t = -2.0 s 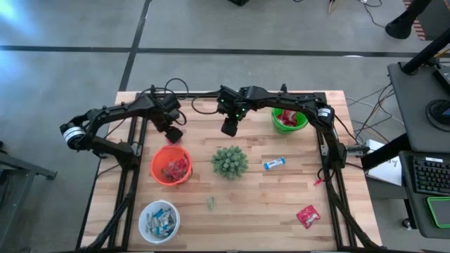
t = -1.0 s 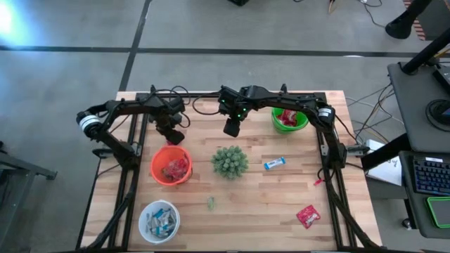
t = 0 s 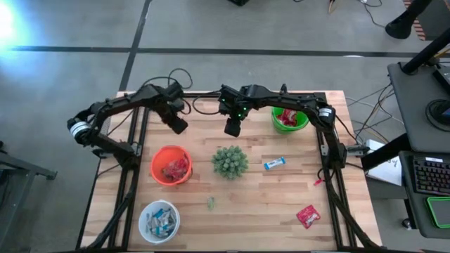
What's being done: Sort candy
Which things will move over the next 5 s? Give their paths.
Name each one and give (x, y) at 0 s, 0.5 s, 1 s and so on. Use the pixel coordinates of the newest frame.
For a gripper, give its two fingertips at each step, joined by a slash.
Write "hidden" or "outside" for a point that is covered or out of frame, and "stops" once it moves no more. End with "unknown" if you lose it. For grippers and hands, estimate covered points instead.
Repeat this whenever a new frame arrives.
red candy packet: hidden (178, 112) (177, 112) (180, 108) (185, 102) (186, 100) (187, 99) (188, 99) hidden hidden hidden
robot's left gripper: (177, 127)/(177, 127) (177, 116)/(177, 116) (176, 114)/(176, 114) (178, 106)/(178, 106) (184, 100)/(184, 100) (186, 99)/(186, 99) (187, 99)/(187, 99) (178, 97)/(179, 103) (174, 102)/(174, 110) stops
robot's right gripper: (230, 125)/(231, 120) (214, 121)/(216, 116) (201, 111)/(202, 108) (189, 106)/(193, 102) (185, 99)/(190, 94) (186, 101)/(191, 97) (189, 97)/(189, 97) (188, 99)/(188, 98) (206, 111)/(206, 111) (253, 103)/(253, 103) (276, 99)/(277, 99)

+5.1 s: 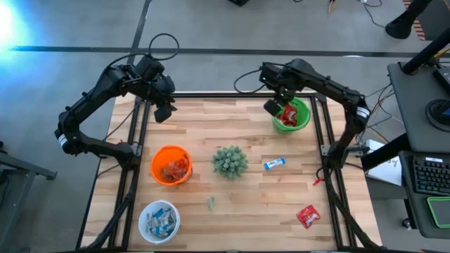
robot's left gripper: (175, 103)/(176, 109) (171, 99)/(174, 105) (171, 100)/(174, 106) (171, 102)/(174, 108) (170, 107)/(171, 114) (168, 107)/(169, 114) (165, 107)/(166, 114) (162, 106)/(164, 113) stops
robot's right gripper: (281, 102)/(281, 102) (291, 112)/(291, 112) (290, 114)/(293, 110) (280, 116)/(284, 113) (276, 140)/(279, 136) (283, 167)/(287, 164) (289, 184)/(293, 181) (292, 191)/(298, 186) (294, 194)/(306, 194) (295, 202)/(307, 203) (299, 204)/(310, 205)

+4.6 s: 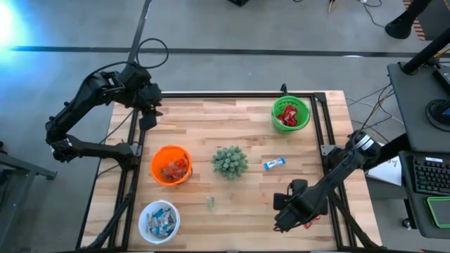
red candy packet: (308, 216) (308, 216) (308, 216) hidden hidden hidden hidden hidden hidden (309, 132) hidden
robot's right gripper: (293, 204)/(305, 205) (301, 204)/(312, 205) (302, 213)/(312, 212) (309, 216)/(319, 215) (308, 214)/(318, 212) (308, 214)/(317, 212) (312, 215)/(313, 215) (316, 213)/(317, 213) (309, 181)/(310, 181) (303, 145)/(303, 145) (293, 120)/(294, 120)

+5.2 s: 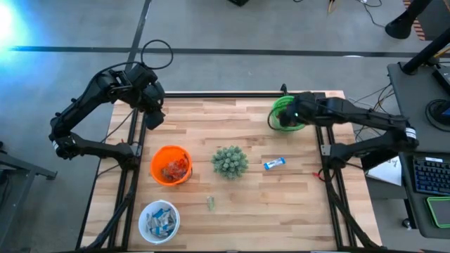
robot's left gripper: (162, 109)/(164, 115) (162, 109)/(164, 115) (162, 108)/(164, 116) (166, 115)/(167, 123) (177, 138)/(173, 147) (190, 142)/(191, 153) (205, 154)/(213, 160) (204, 169)/(214, 173) (205, 183)/(214, 186) (205, 191)/(215, 194) (205, 196)/(215, 199)
robot's right gripper: (292, 113)/(293, 113) (290, 114)/(291, 113) (282, 108)/(289, 106) (270, 112)/(277, 109) (270, 113)/(277, 111) (275, 116)/(281, 113) (287, 121)/(292, 114) (292, 119)/(296, 112) stops

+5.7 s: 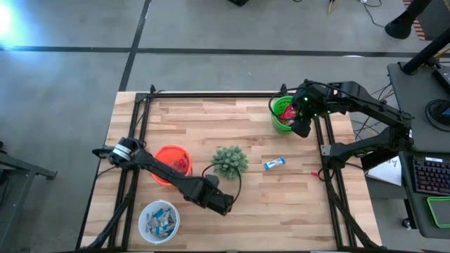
robot's left gripper: (210, 200)/(219, 203) (209, 200)/(219, 202) (207, 201)/(217, 203) (211, 204)/(218, 206) (217, 208)/(217, 208) (209, 199)/(209, 199) (201, 193)/(201, 193) (173, 169)/(173, 169) (167, 165)/(168, 166) stops
robot's right gripper: (293, 119)/(296, 112) (293, 119)/(296, 112) (293, 119)/(296, 112) (293, 119)/(296, 112) (292, 119)/(295, 112) (292, 119)/(295, 112) (291, 118)/(295, 112) (290, 118)/(294, 112) (287, 119)/(291, 113) (284, 129)/(287, 123) (277, 151)/(279, 144)

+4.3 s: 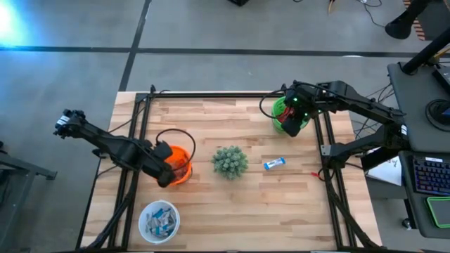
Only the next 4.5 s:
blue and white candy bar: (274, 163) (274, 163) (274, 163) (274, 163) (274, 164) (274, 164) (274, 158) (265, 145) (239, 131) (218, 137)
robot's left gripper: (164, 162)/(168, 167) (167, 162)/(170, 169) (169, 161)/(171, 168) (169, 162)/(171, 168) (168, 162)/(171, 168) (168, 162)/(171, 168) (168, 162)/(171, 168) (171, 160)/(173, 167) (183, 145)/(187, 152) (195, 138)/(199, 145)
robot's right gripper: (287, 122)/(291, 116) (280, 143)/(282, 137) (274, 155)/(273, 148) (273, 160)/(271, 153) (279, 164)/(277, 158) (276, 166)/(275, 161) (279, 161)/(279, 161) (271, 151)/(271, 150) (237, 135)/(237, 135) (214, 143)/(214, 142)

